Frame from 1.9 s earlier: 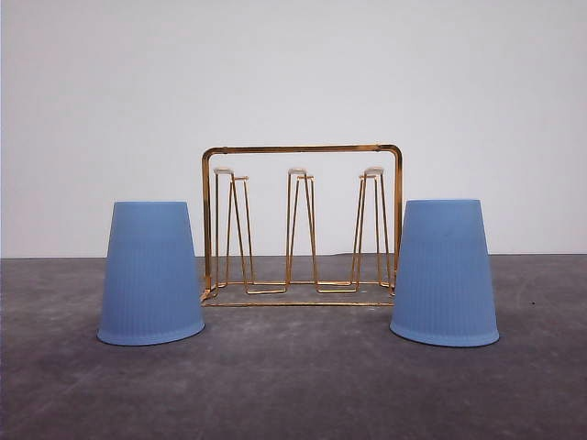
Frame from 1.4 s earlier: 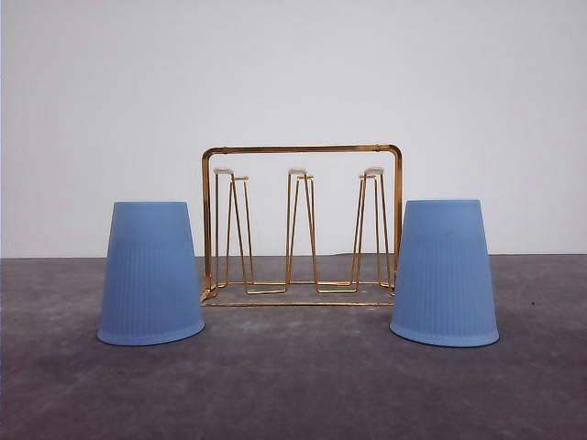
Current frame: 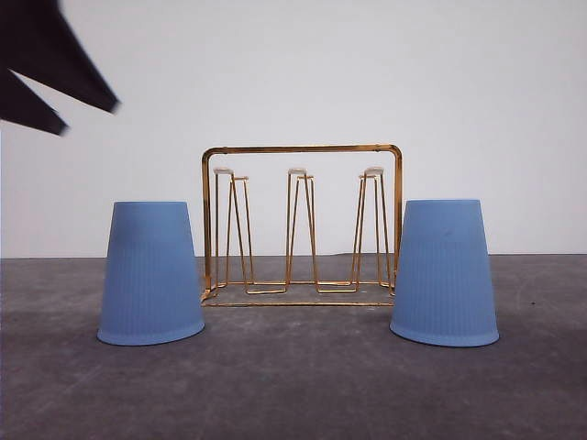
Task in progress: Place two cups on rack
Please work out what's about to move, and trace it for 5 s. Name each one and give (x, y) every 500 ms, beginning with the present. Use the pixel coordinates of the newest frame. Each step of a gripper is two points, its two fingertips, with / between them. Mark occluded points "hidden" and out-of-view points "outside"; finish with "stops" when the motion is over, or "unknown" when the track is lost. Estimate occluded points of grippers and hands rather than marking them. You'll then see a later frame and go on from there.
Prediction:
blue ribbed cup: (150, 274) (152, 274) (159, 252) (165, 153) (198, 113) (217, 211) (216, 218) stops
blue ribbed cup: (445, 274) (445, 274) (445, 274) (445, 274) (445, 274) (445, 274) (445, 274) (445, 274) (445, 274) (445, 274) (460, 271)
robot's left gripper: (96, 129)/(131, 113) (161, 235)/(197, 230) (172, 242)/(187, 239) (182, 114)/(199, 108) (206, 115)/(223, 111) (221, 200)/(245, 197) (195, 209)/(231, 203) (143, 167)/(182, 146) (45, 199)/(95, 180) (26, 198)/(78, 179) (26, 198)/(78, 179)
robot's right gripper: outside outside outside outside outside outside outside outside (567, 59)/outside (441, 189)/(491, 213) (418, 265)/(450, 274)

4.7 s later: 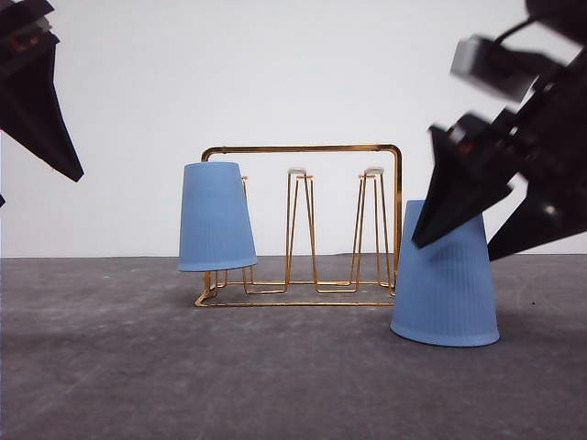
blue ribbed cup: (445, 274) (470, 269) (427, 85) (394, 152) (374, 216) stops
robot's left gripper: (26, 198)/(78, 179) (26, 198)/(78, 179) (26, 198)/(78, 179) (26, 198)/(78, 179) (29, 195)/(81, 176) (28, 196)/(80, 177) (28, 196)/(80, 177) (27, 197)/(80, 177) (66, 177)/(67, 177) (49, 145)/(49, 145) outside
robot's right gripper: (418, 237)/(469, 256) (434, 261)/(468, 271) (398, 75)/(428, 93) (359, 106)/(387, 119) (338, 208)/(384, 221) (372, 113)/(421, 135) (424, 66)/(472, 94) (460, 189)/(510, 209) (476, 189)/(481, 191) stops

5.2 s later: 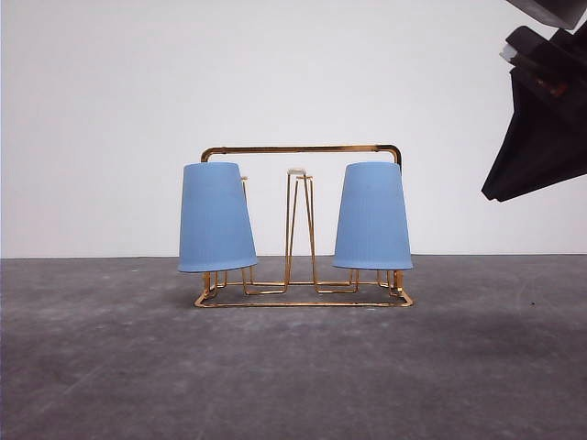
robot's right gripper: (475, 188)/(480, 190) (462, 168)/(467, 171) (538, 133)/(544, 134) outside outside stops

